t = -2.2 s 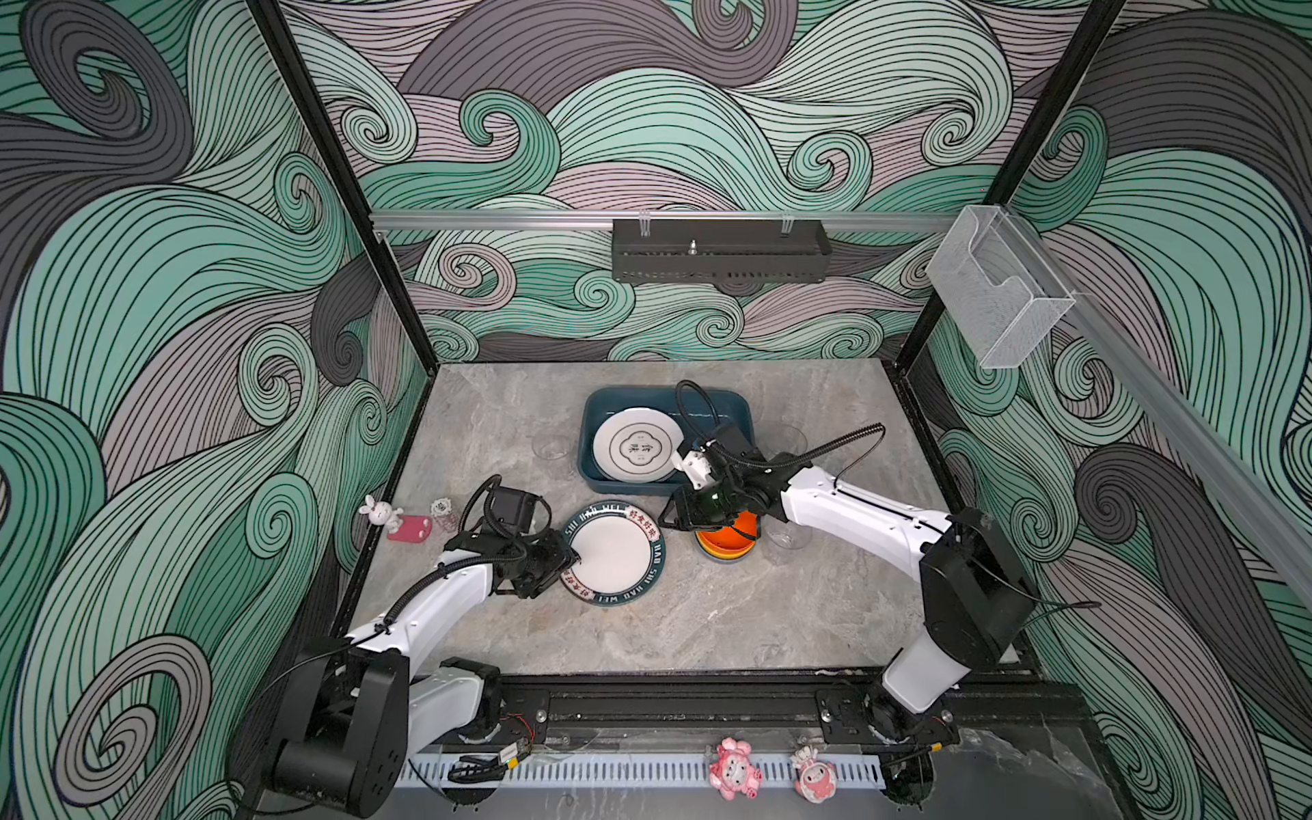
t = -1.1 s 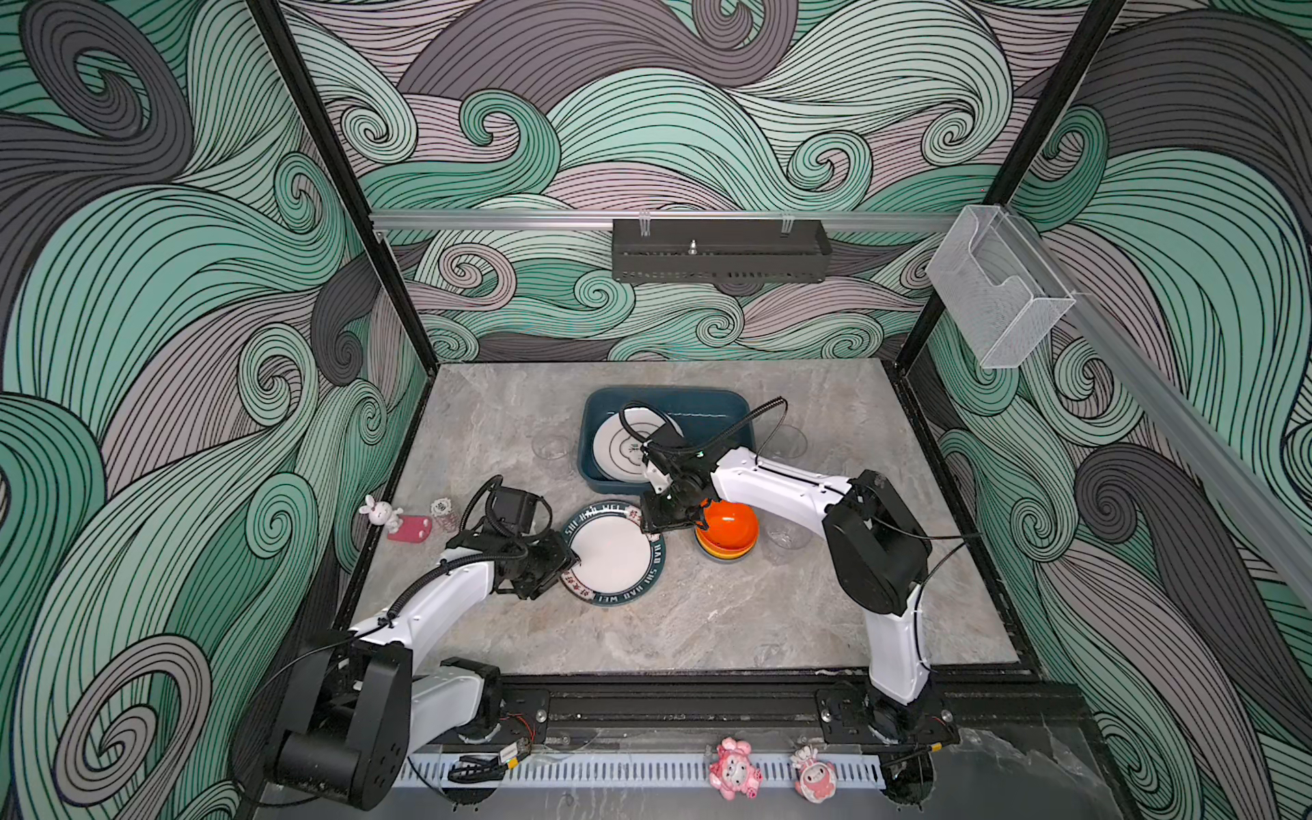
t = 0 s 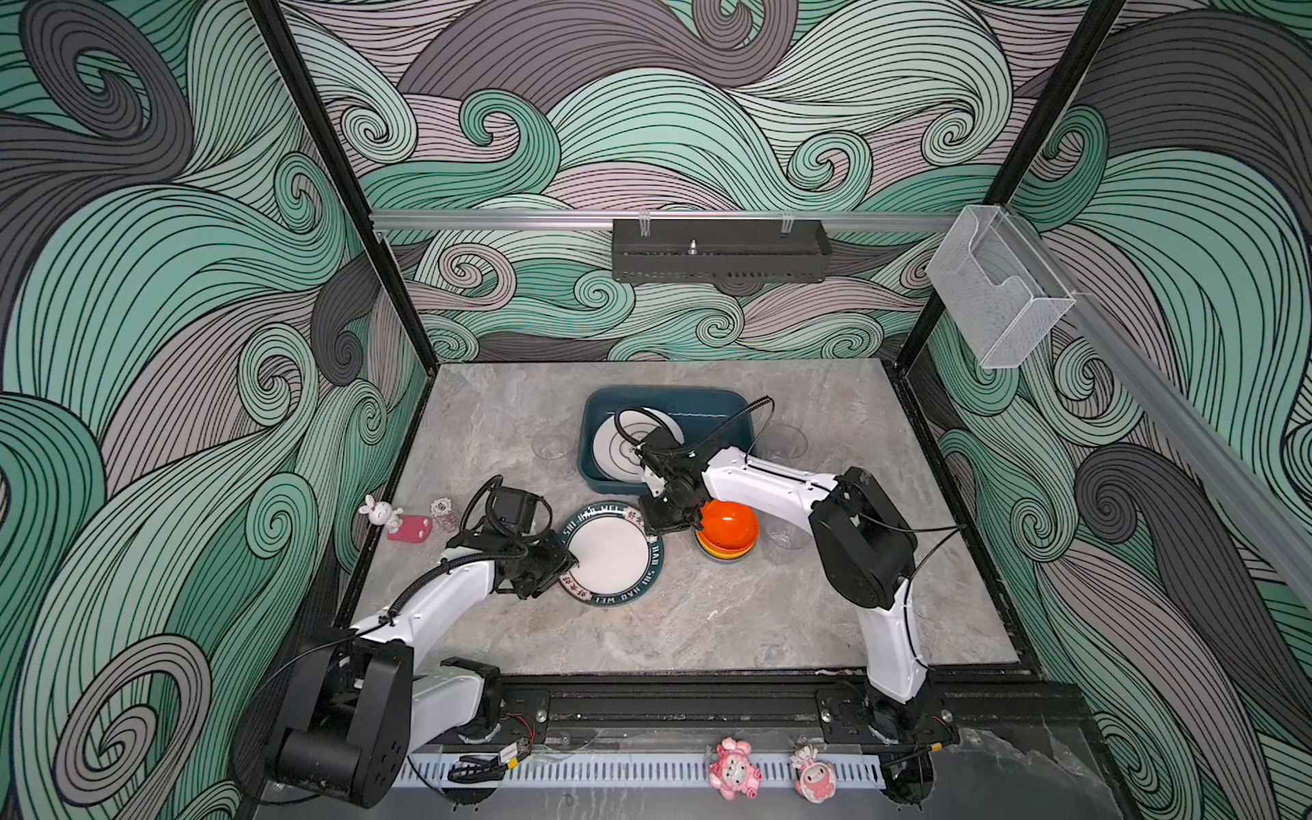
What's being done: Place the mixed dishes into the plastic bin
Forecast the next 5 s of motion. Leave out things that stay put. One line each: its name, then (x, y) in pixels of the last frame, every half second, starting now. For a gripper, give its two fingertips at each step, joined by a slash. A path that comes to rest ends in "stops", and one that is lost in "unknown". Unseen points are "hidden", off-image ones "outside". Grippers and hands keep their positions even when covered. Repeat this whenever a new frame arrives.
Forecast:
green-rimmed white plate: (609, 551) (607, 553) (603, 556) (598, 556) (597, 555) (597, 553) (594, 547) (597, 533) (612, 506) (623, 491) (628, 485)
robot's left gripper: (560, 573)/(577, 558) (560, 573)/(576, 559) (557, 576)/(577, 559) (550, 585)/(571, 565) (554, 578)/(561, 572) (558, 567)/(561, 566) (556, 566)/(557, 565) (558, 551)/(559, 550) (576, 525)/(577, 524) (587, 512)/(588, 511) (588, 511)/(592, 505)
robot's right gripper: (647, 533)/(658, 531) (649, 532)/(655, 531) (647, 534)/(648, 533) (646, 538)/(646, 538) (644, 539)/(645, 539) (643, 540)/(646, 539) (637, 525)/(648, 522) (653, 510)/(671, 508) (672, 493)/(688, 498) (666, 484)/(675, 488) (669, 481)/(670, 482)

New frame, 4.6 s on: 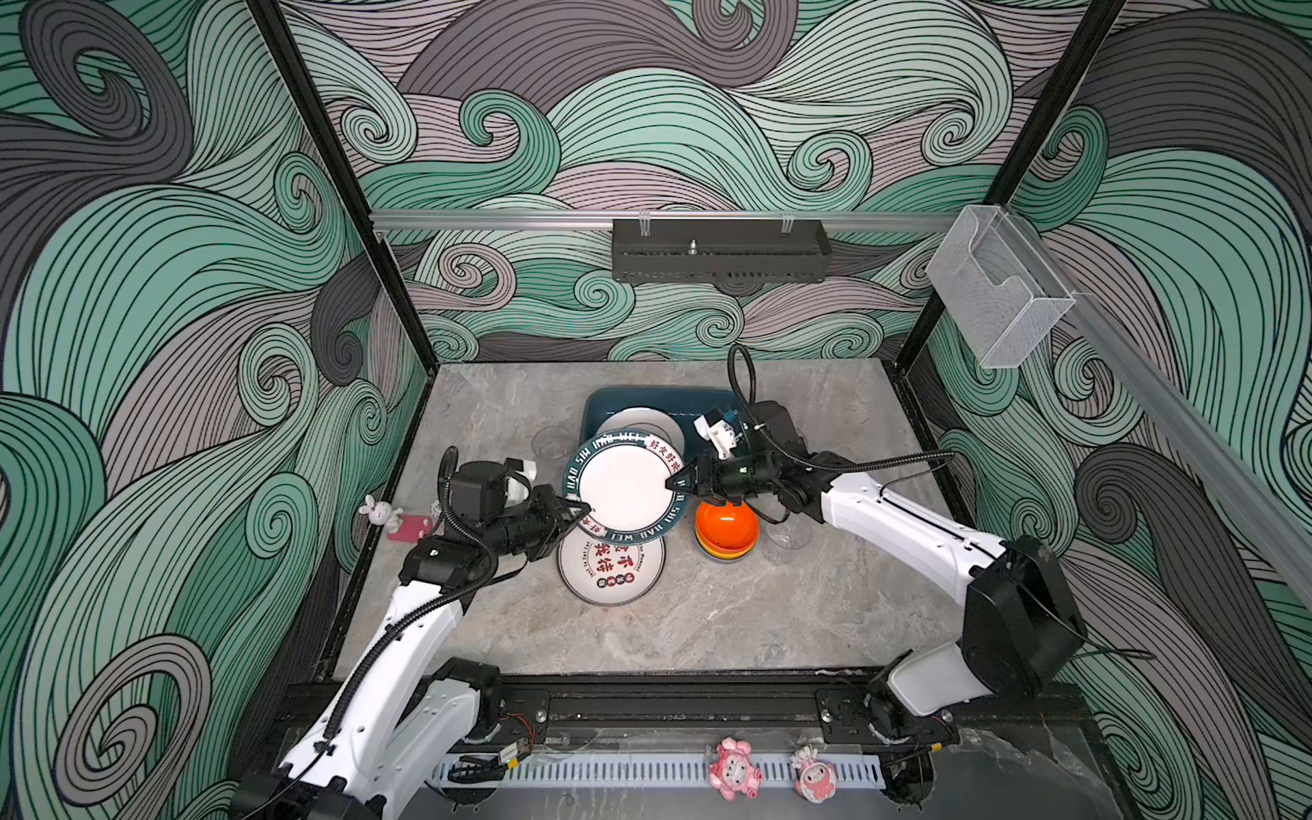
green-rimmed white plate: (625, 488) (629, 484) (637, 468) (647, 448) stops
robot's left gripper: (588, 510)/(589, 509) (587, 511)/(593, 503) (574, 512)/(585, 498) (555, 533)/(571, 517) (555, 540)/(571, 523) stops
robot's right gripper: (667, 484)/(673, 487) (670, 480)/(671, 481) (687, 473)/(688, 474) (689, 446)/(690, 447) (681, 443)/(682, 443) (679, 444)/(680, 445) (677, 444)/(679, 444) (674, 446)/(680, 450) (677, 448)/(685, 453) (684, 447)/(693, 451) (690, 450)/(702, 455)

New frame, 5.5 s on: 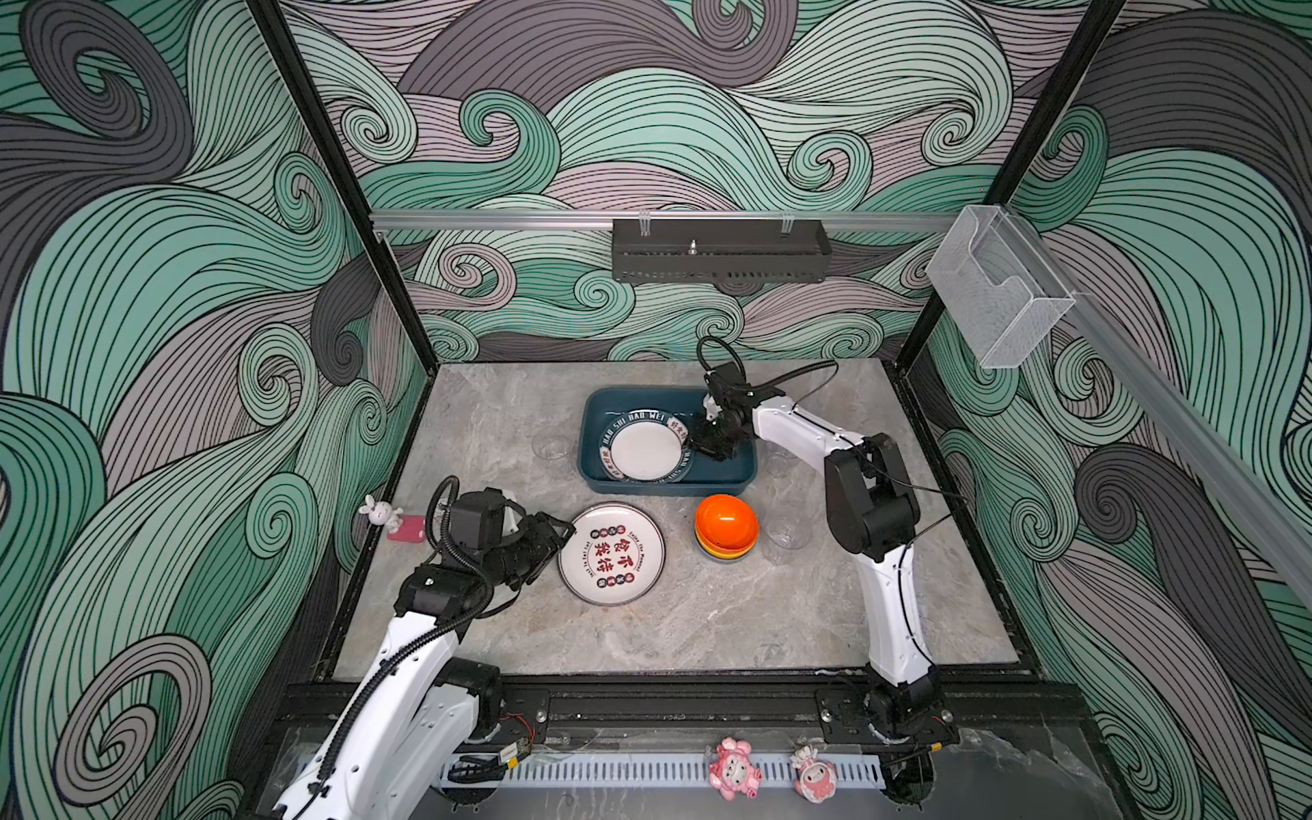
white plate with red characters: (611, 553) (611, 553) (611, 553) (611, 553) (611, 553) (611, 553) (610, 552) (608, 549) (607, 545) (609, 524) (617, 505)
robot's left gripper: (556, 546)/(573, 528) (556, 549)/(573, 531) (555, 554)/(575, 532) (539, 565)/(566, 539) (549, 574)/(570, 554) (553, 574)/(568, 559) (560, 571)/(568, 562) (570, 563)/(572, 561) (566, 564)/(566, 563) (563, 552)/(564, 552) (576, 526)/(577, 525)
robot's right gripper: (684, 447)/(697, 453) (676, 452)/(689, 457) (675, 451)/(687, 456) (689, 443)/(704, 448) (669, 491)/(683, 492) (661, 505)/(675, 505) (660, 503)/(673, 502) (660, 502)/(673, 502) (662, 504)/(675, 504) (669, 501)/(682, 502) (671, 491)/(685, 493)

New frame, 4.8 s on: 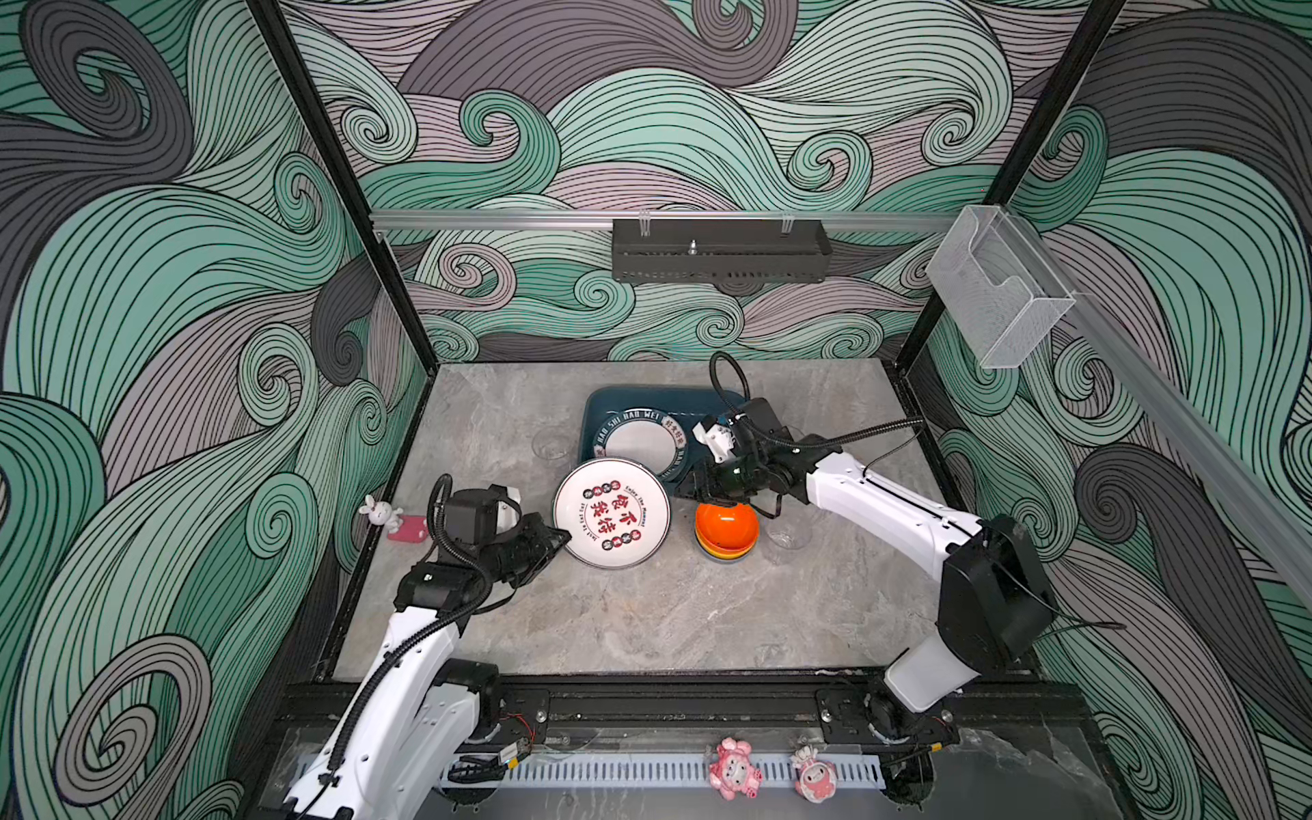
white plate with red characters: (611, 512) (624, 497) (635, 485) (645, 472) (654, 442) (656, 439) (653, 438) stops
robot's left gripper: (568, 536)/(568, 536) (581, 521)/(581, 520) (584, 517)/(585, 515) (578, 516)/(588, 500) (572, 527)/(588, 503) (572, 534)/(588, 510) stops
robot's right gripper: (674, 493)/(687, 496) (669, 489)/(681, 492) (673, 480)/(674, 481) (690, 466)/(691, 466) (698, 431)/(699, 432) (692, 436)/(694, 436) (690, 434)/(691, 434) (687, 435)/(688, 436) (680, 435)/(682, 436) (681, 439)/(687, 443) (685, 443)/(693, 447)

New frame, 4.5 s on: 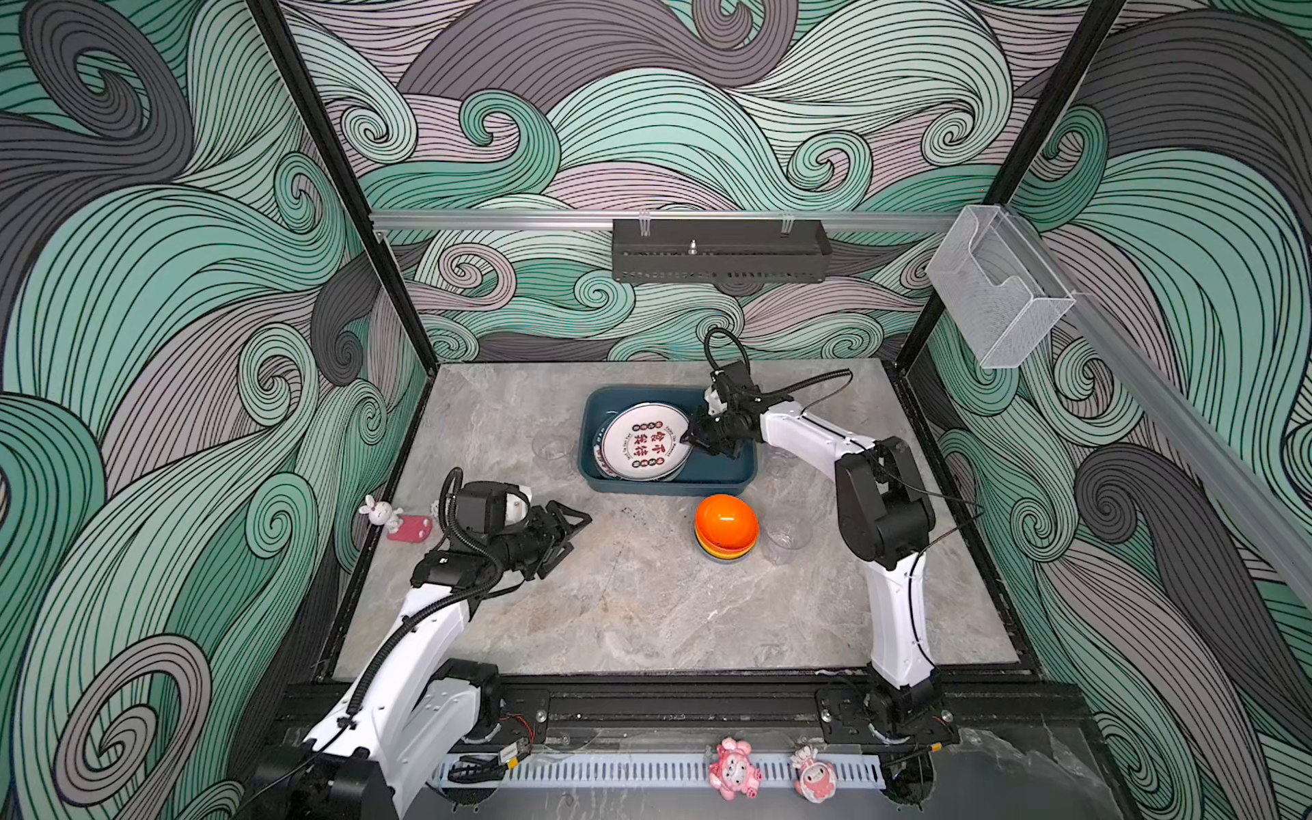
robot's left gripper: (572, 543)/(589, 518) (572, 543)/(589, 519) (571, 544)/(589, 521) (577, 531)/(592, 515) (595, 534)/(611, 520) stops
robot's right gripper: (681, 440)/(688, 443) (685, 443)/(693, 447) (697, 439)/(708, 443) (719, 469)/(732, 473) (739, 500)/(754, 501) (742, 511)/(757, 511) stops

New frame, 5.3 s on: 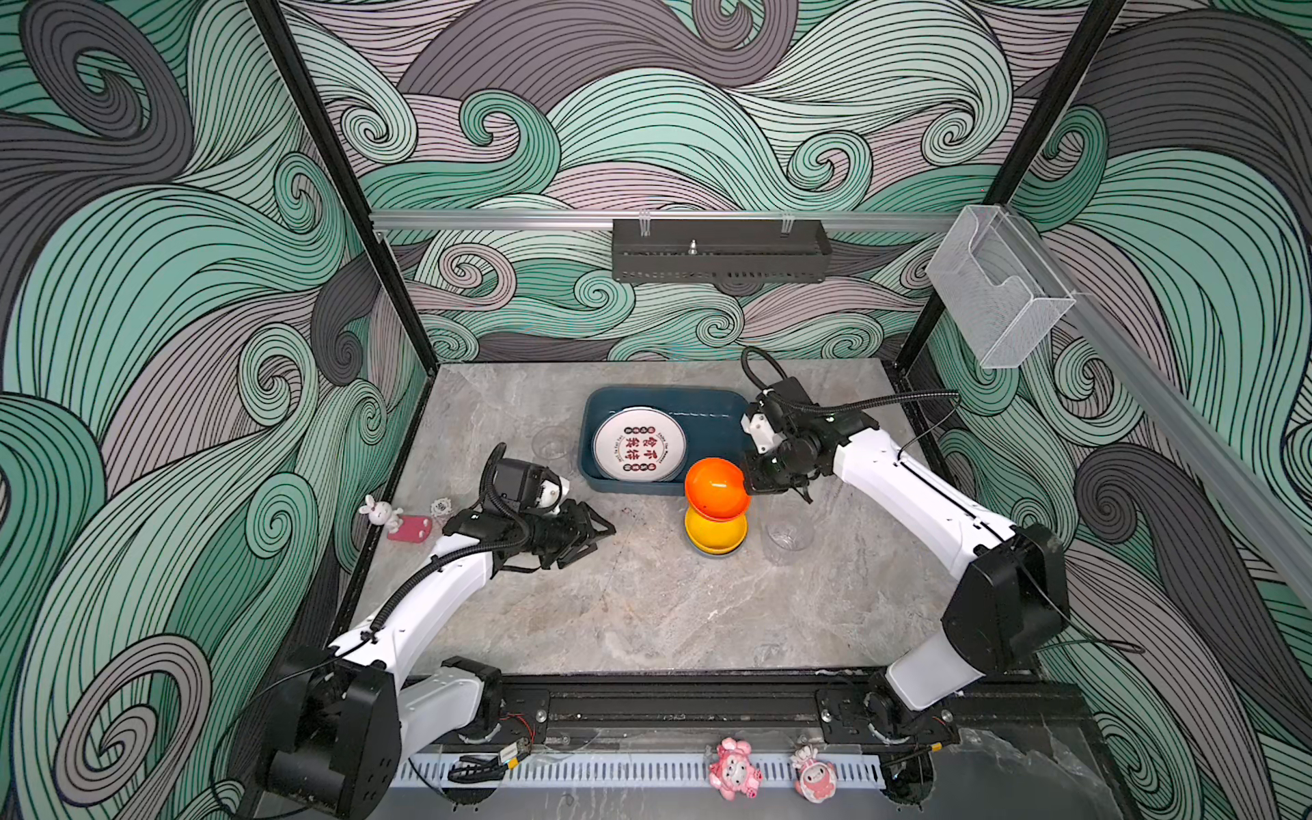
orange bowl: (715, 488) (711, 445) (715, 416) stops
robot's right gripper: (747, 485)/(747, 485) (742, 444)/(742, 444) (745, 418)/(745, 418) (741, 412)/(742, 412) (740, 420)/(740, 420) (740, 420)/(741, 421) (739, 420)/(743, 421) (736, 421)/(744, 422) (735, 437)/(746, 438) (744, 489)/(757, 491) (737, 512)/(751, 513)

